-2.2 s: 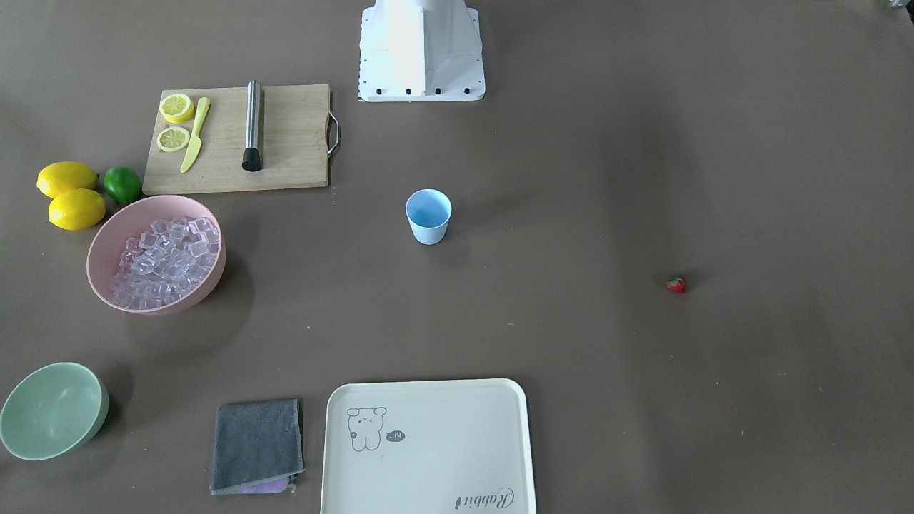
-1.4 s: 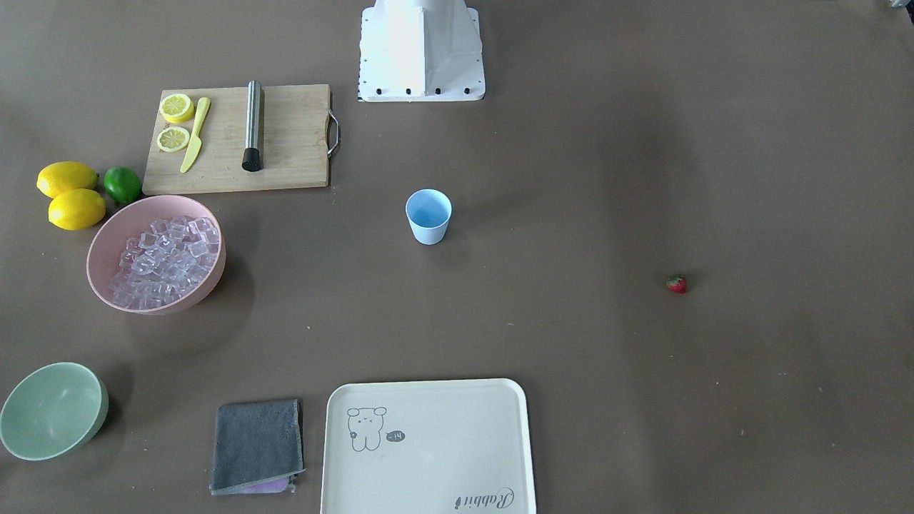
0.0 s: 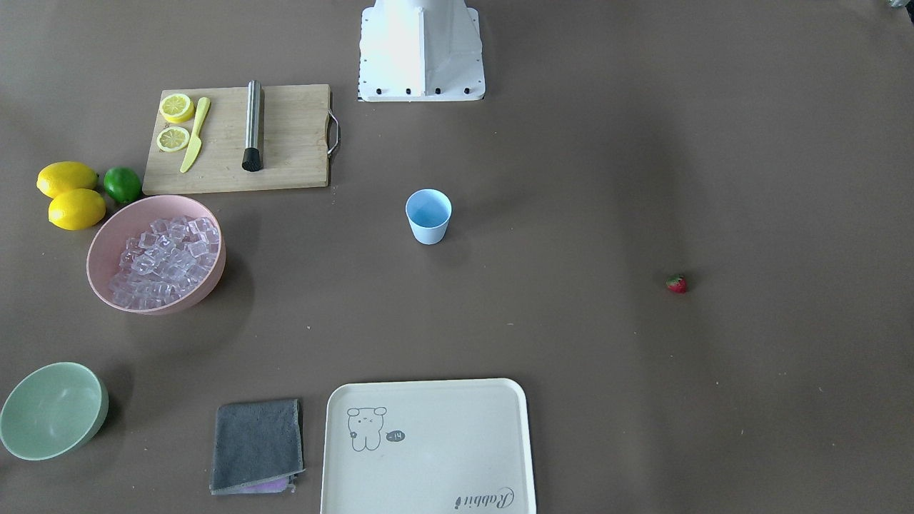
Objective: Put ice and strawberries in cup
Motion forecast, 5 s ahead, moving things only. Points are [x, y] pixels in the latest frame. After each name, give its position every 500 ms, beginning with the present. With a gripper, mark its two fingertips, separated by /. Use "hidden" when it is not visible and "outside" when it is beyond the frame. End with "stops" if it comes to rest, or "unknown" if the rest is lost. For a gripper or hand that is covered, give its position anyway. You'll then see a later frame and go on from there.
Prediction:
clear ice cube: [163, 243] [163, 243] [163, 243] [163, 243] [163, 243] [163, 243] [163, 243] [166, 243] [183, 243] [200, 244] [281, 228]
robot's left gripper: outside outside outside outside/[903, 239] outside/[900, 238] outside/[900, 238] outside/[898, 238] outside/[897, 238] [911, 241]/[865, 231] [860, 238]/[818, 225] [855, 237]/[814, 224]
robot's right gripper: outside outside [49, 227]/outside [162, 234]/[104, 235] [176, 238]/[121, 238] [179, 241]/[139, 241] [177, 244]/[149, 244] [176, 246]/[159, 246] [180, 251]/[163, 251] [211, 247]/[194, 248] [328, 227]/[311, 228]

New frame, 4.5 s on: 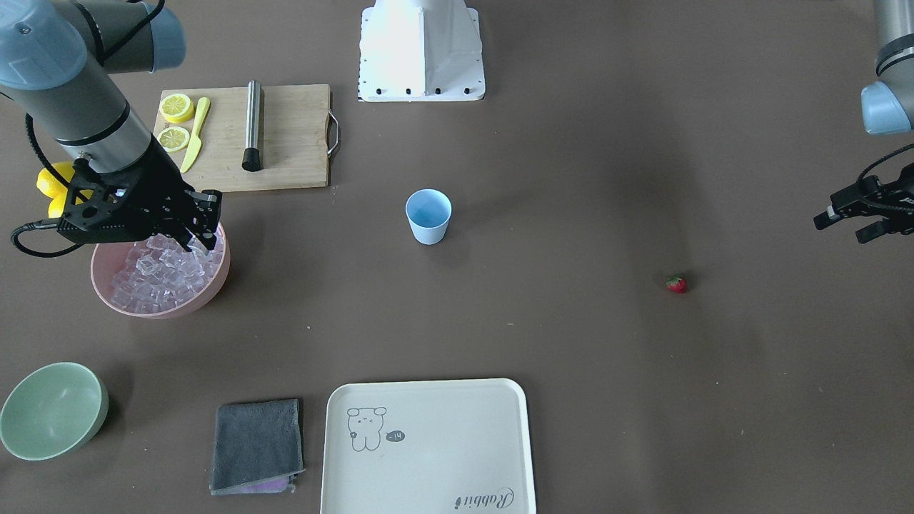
clear ice cube: [200, 244] [282, 228] [364, 212] [424, 200] hidden hidden hidden hidden hidden hidden hidden
robot's right gripper: [212, 247]/[194, 248] [330, 227]/[312, 228] [422, 215]/[406, 215] [434, 208]/[413, 207] [430, 214]/[374, 216] [311, 258]/[250, 266] [223, 273]/[162, 283] [195, 261]/[140, 269] [185, 259]/[138, 265] [176, 262]/[132, 267] [161, 264]/[131, 266]

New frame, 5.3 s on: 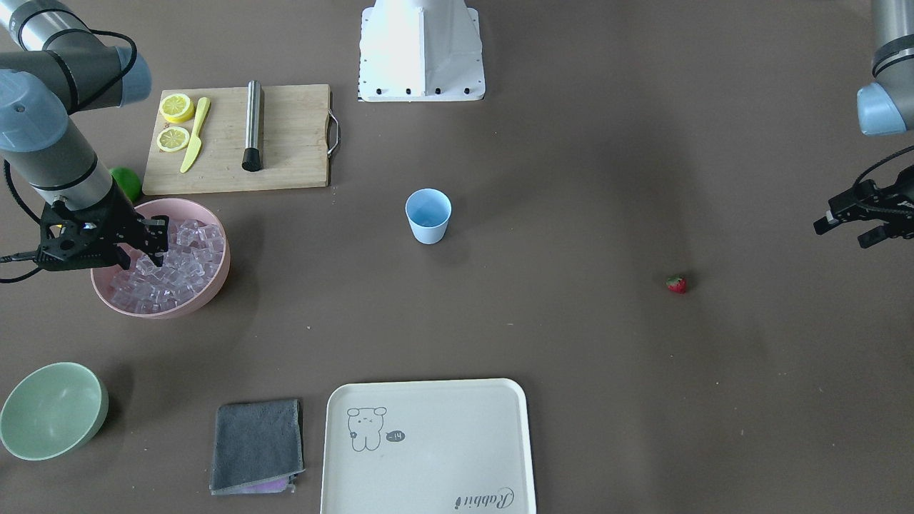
robot's right gripper: [160, 264]/[129, 266] [157, 264]/[127, 266] [158, 264]/[127, 266] [159, 264]/[130, 266] [157, 263]/[146, 263] [152, 258]/[152, 258] [176, 258]/[145, 260] [182, 259]/[136, 262] [179, 260]/[140, 263] [168, 261]/[158, 262] [166, 257]/[166, 257]

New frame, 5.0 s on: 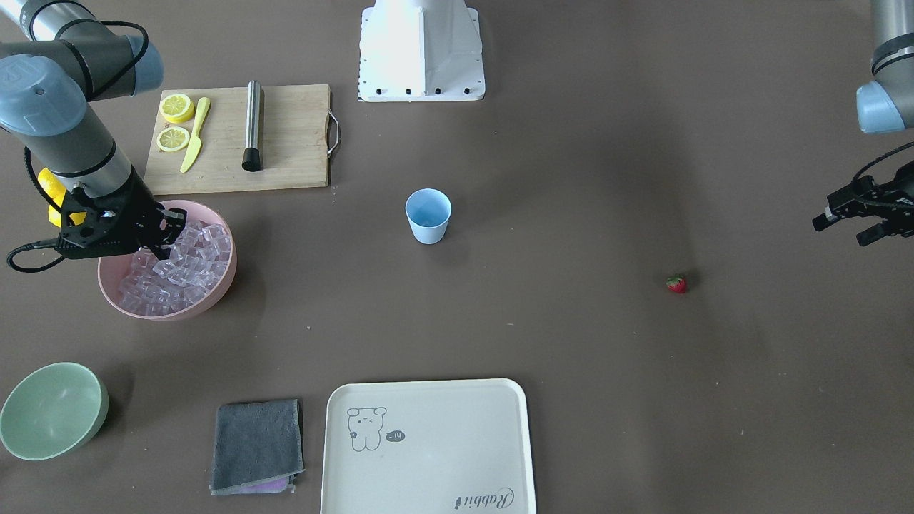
clear ice cube: [167, 263] [167, 263] [167, 263] [167, 263] [167, 263] [167, 263] [167, 262] [168, 260] [192, 253] [252, 239] [374, 222]
robot's right gripper: [166, 257]/[166, 257] [165, 261]/[149, 263] [181, 267]/[132, 272] [183, 276]/[140, 282] [180, 270]/[152, 273] [173, 265]/[152, 268] [186, 263]/[152, 267] [182, 262]/[160, 265] [186, 253]/[168, 256] [258, 242]/[240, 243] [385, 229]/[367, 228]

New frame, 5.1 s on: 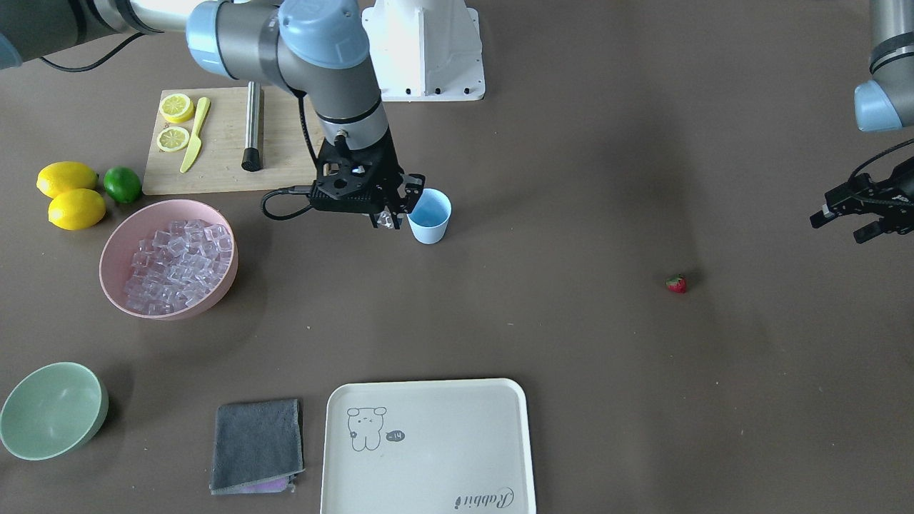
clear ice cube: [387, 220] [407, 220] [426, 220] stops
robot's right gripper: [394, 228]/[377, 227] [424, 217]/[407, 215] [443, 209]/[395, 206] [372, 229]/[315, 231] [278, 240]/[221, 251] [233, 240]/[176, 262] [205, 239]/[149, 263] [194, 245]/[153, 261] [189, 247]/[155, 261] [194, 242]/[159, 255] [194, 240]/[160, 252]

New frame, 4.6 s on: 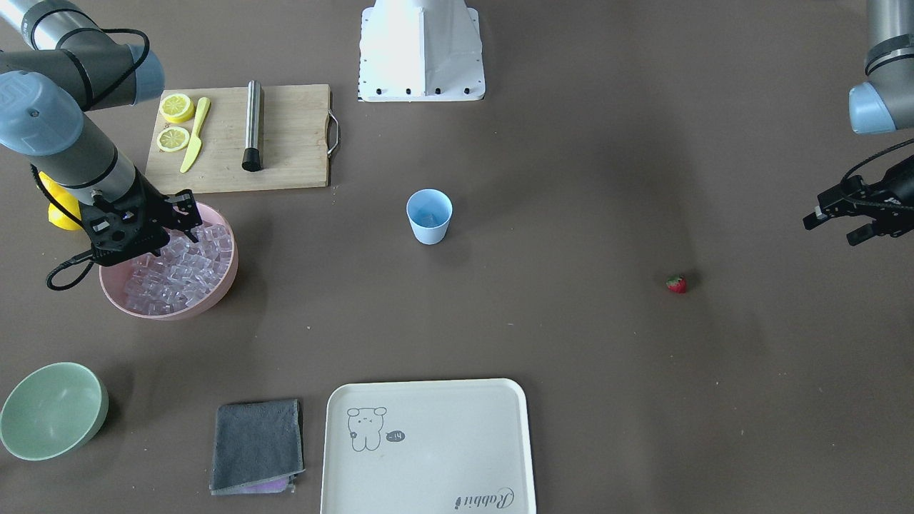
clear ice cube: [179, 246] [179, 246] [180, 246] [183, 246] [237, 234] [311, 219] [365, 212] [403, 214] [427, 216] stops
robot's left gripper: [850, 240]/[807, 225] [849, 240]/[807, 225] [849, 240]/[807, 224] [849, 240]/[806, 225] [848, 240]/[806, 225] [848, 240]/[806, 225] [847, 240]/[805, 225] [845, 240]/[803, 225] [842, 240]/[800, 224] [841, 242]/[798, 224] [829, 258]/[785, 234]
robot's right gripper: [195, 240]/[160, 253] [194, 241]/[160, 254] [197, 243]/[167, 254] [192, 245]/[178, 251] [206, 235]/[191, 242] [303, 222]/[287, 225] [407, 204]/[391, 203] [432, 196]/[417, 195] [444, 194]/[406, 193] [406, 217]/[347, 219] [227, 264]/[160, 276]

